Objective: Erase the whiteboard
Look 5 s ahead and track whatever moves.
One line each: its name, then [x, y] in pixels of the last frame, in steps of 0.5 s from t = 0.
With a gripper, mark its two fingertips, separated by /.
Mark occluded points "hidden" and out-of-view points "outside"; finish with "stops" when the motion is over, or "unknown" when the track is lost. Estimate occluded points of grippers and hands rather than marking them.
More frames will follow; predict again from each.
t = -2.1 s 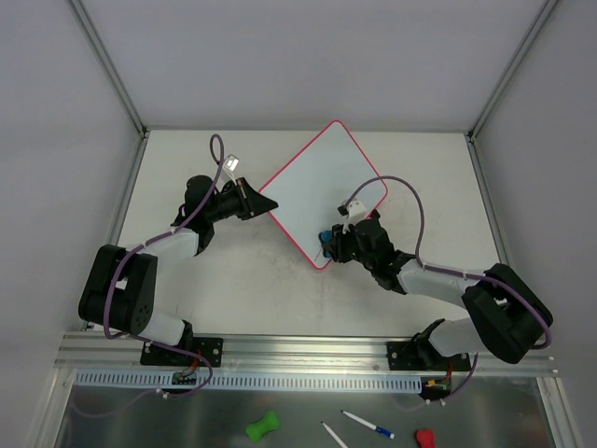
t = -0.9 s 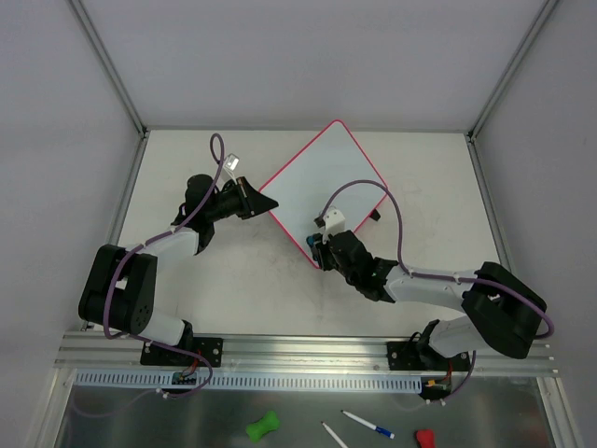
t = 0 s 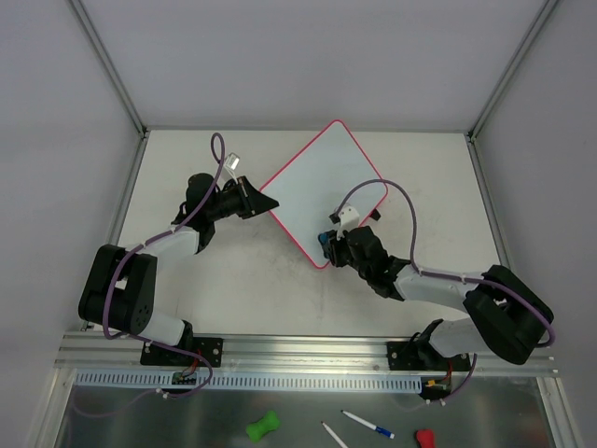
blue bone-shaped eraser: [326, 245] [316, 246] [304, 236] [286, 218] [302, 237] [311, 246] [291, 221] [309, 239] [292, 218] [317, 243] [334, 256]
robot's right gripper: [325, 246]/[330, 243] [315, 253]/[321, 250] [302, 240]/[308, 236] [284, 220]/[289, 216] [300, 240]/[305, 236] [308, 247]/[313, 243] [289, 222]/[294, 219] [306, 240]/[311, 237] [290, 218]/[295, 215] [323, 253]/[328, 250] [330, 251]/[335, 248]

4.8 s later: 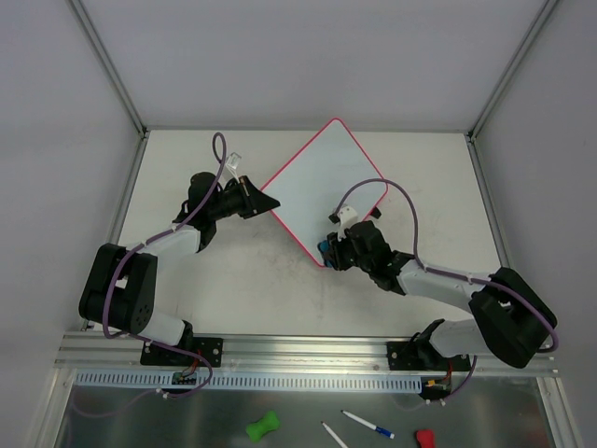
blue bone-shaped eraser: [327, 254] [343, 259] [357, 284] [355, 293] stops
robot's left gripper: [280, 203]/[280, 203] [281, 204]/[281, 204] [281, 204]/[281, 204] [281, 204]/[281, 204] [282, 210]/[283, 209] [279, 211]/[285, 209] [272, 215]/[285, 211] [256, 222]/[275, 217] [244, 240]/[263, 240] [235, 244]/[255, 251] [238, 249]/[261, 260]
robot's right gripper: [325, 254]/[330, 251] [338, 248]/[344, 245] [357, 290]/[362, 288] [348, 293]/[370, 285] [347, 295]/[370, 286] [346, 295]/[370, 285] [344, 292]/[371, 281] [340, 280]/[366, 267] [349, 273]/[375, 259] [356, 271]/[383, 259] [353, 274]/[379, 263]

